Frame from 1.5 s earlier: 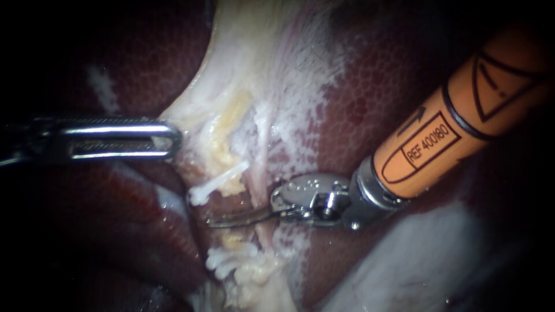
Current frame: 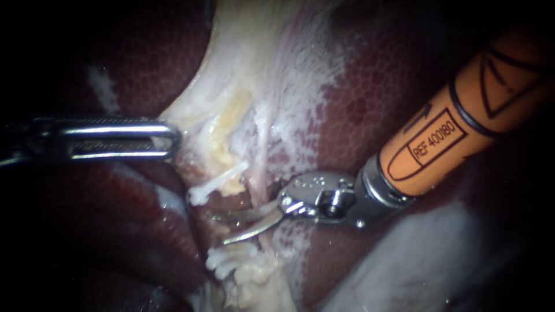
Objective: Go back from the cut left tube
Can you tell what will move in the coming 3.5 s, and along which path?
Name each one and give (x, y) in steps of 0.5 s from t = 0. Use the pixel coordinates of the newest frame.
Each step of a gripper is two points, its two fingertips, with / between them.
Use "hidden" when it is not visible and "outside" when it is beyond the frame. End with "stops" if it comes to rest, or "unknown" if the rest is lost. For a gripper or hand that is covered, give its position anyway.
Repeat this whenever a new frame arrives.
pale gallbladder with clipped duct: (238, 95) (238, 94) (238, 94) (239, 93) (242, 90) (248, 88) (264, 90) (267, 91)
left gripper: (179, 143)/(173, 132) (179, 141)/(173, 130) (180, 141)/(174, 129) (182, 140)/(176, 129) (185, 137)/(179, 126) (197, 136)/(191, 125) (235, 150)/(229, 139) (242, 153)/(236, 140)
right gripper: (209, 217)/(222, 243) (255, 194)/(275, 230) (301, 167)/(321, 213) (330, 148)/(344, 201) (334, 149)/(345, 204) (335, 150)/(346, 205) (338, 150)/(350, 204) (339, 149)/(350, 204)

